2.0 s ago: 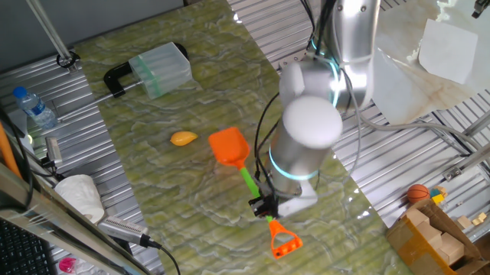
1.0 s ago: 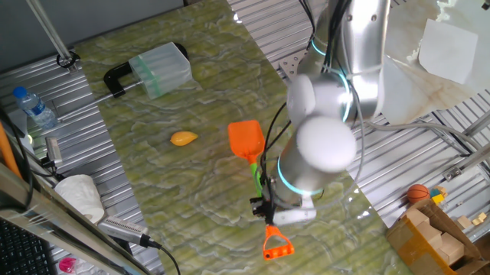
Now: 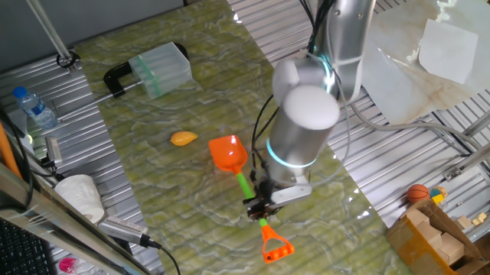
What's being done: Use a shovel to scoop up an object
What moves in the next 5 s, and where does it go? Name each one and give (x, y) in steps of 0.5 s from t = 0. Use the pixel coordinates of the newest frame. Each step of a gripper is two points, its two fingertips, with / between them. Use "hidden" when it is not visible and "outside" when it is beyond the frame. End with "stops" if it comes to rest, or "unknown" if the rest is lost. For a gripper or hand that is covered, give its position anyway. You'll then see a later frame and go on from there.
orange and green toy shovel: (250, 196) (245, 197) (240, 197) (236, 198) (235, 198) (236, 199) (236, 199) (236, 198) (239, 196) stops
gripper: (263, 217)/(258, 219) (248, 217)/(243, 219) (251, 217)/(246, 219) (253, 217)/(249, 219) (254, 217)/(249, 219) (253, 218)/(248, 220) (254, 216)/(250, 218) stops

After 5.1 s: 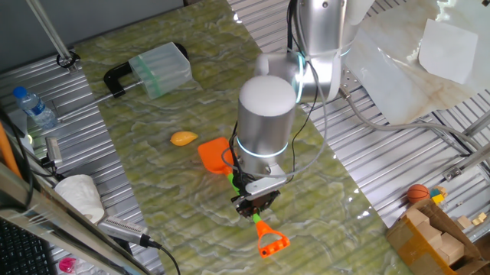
orange and green toy shovel: (241, 195) (240, 196) (241, 196) (235, 203) (229, 209) (224, 209) (222, 207) (220, 205) (219, 205) stops
gripper: (256, 214)/(252, 216) (256, 214)/(251, 217) (257, 217)/(252, 219) (248, 227)/(243, 229) (240, 226)/(235, 228) (239, 228)/(234, 230) (236, 223)/(231, 226) (234, 222)/(229, 225) (233, 222)/(228, 224) (232, 221)/(227, 223) (231, 217)/(226, 219)

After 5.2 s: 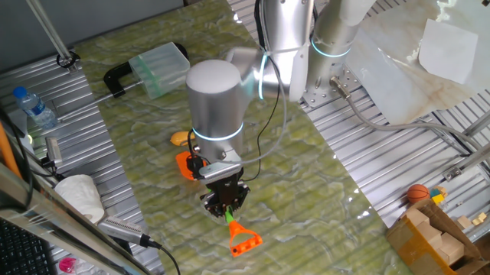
orange and green toy shovel: (217, 201) (216, 199) (214, 197) (213, 193) (212, 188) (211, 185) (210, 184) (209, 184) (209, 182) (207, 178) (207, 175)
yellow toy mango: (183, 138) (183, 138) (183, 138) (183, 137) (182, 136) (182, 133) (181, 131) (181, 134) (181, 133) (181, 126) (182, 108)
gripper: (231, 216)/(226, 218) (230, 214)/(225, 216) (228, 210)/(224, 213) (228, 205)/(223, 207) (227, 201)/(223, 203) (226, 199)/(221, 201) (224, 199)/(220, 201) (224, 197)/(219, 200) (222, 196)/(217, 198) (222, 190)/(218, 192) (222, 187)/(218, 189)

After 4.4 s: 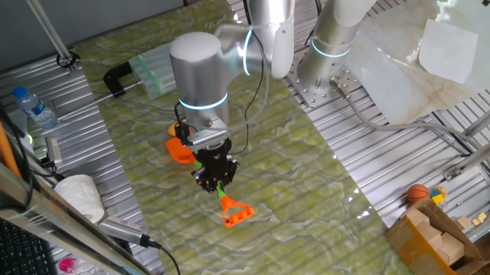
orange and green toy shovel: (207, 179) (207, 176) (207, 171) (209, 166) (209, 161) (209, 159) (209, 157) (208, 156) stops
yellow toy mango: (181, 130) (182, 112) (176, 118) (176, 116) (176, 115) (175, 115) (174, 114) stops
gripper: (223, 192)/(218, 194) (222, 189)/(218, 191) (223, 184)/(218, 186) (224, 180)/(219, 182) (225, 174)/(220, 176) (223, 173)/(219, 175) (223, 170)/(219, 172) (223, 169)/(219, 172) stops

